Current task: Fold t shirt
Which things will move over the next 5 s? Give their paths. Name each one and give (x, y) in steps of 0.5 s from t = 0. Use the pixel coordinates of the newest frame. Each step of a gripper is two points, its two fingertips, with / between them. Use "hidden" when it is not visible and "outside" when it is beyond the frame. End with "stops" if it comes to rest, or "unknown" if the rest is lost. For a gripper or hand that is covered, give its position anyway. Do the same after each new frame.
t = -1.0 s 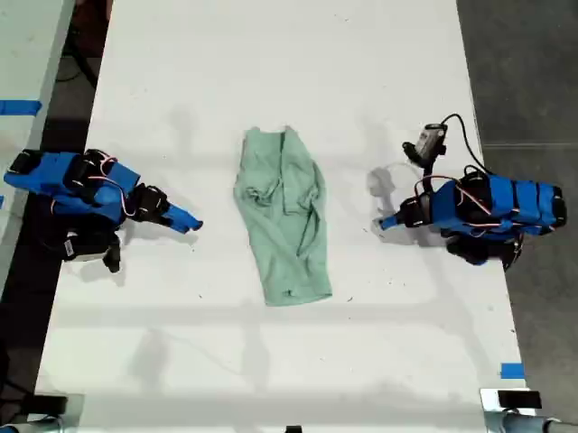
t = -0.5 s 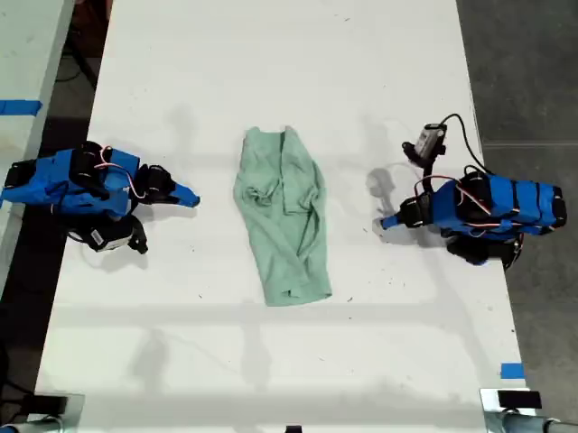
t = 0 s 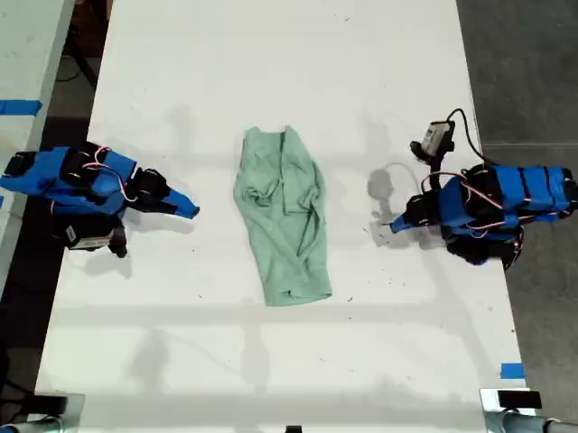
mint green t-shirt: (284, 216) (284, 216) (284, 216) (283, 215) (280, 213) (278, 206) (277, 191) (277, 178) (279, 168) (279, 167) (280, 161)
robot's left gripper: (196, 216)/(196, 216) (242, 245)/(257, 246) (255, 280)/(273, 282) (263, 279)/(266, 280) (261, 279)/(262, 279) (261, 278)/(261, 278) (267, 226)/(267, 226) (246, 171)/(247, 171) (242, 151)/(255, 148) (226, 112)/(244, 105) (206, 98)/(218, 88)
robot's right gripper: (396, 229)/(395, 229) (351, 251)/(333, 254) (337, 262)/(318, 266) (336, 271)/(317, 275) (323, 279)/(307, 284) (314, 278)/(313, 279) (293, 212)/(291, 212) (297, 161)/(295, 161) (308, 130)/(301, 130) (337, 122)/(310, 124) (373, 99)/(348, 99)

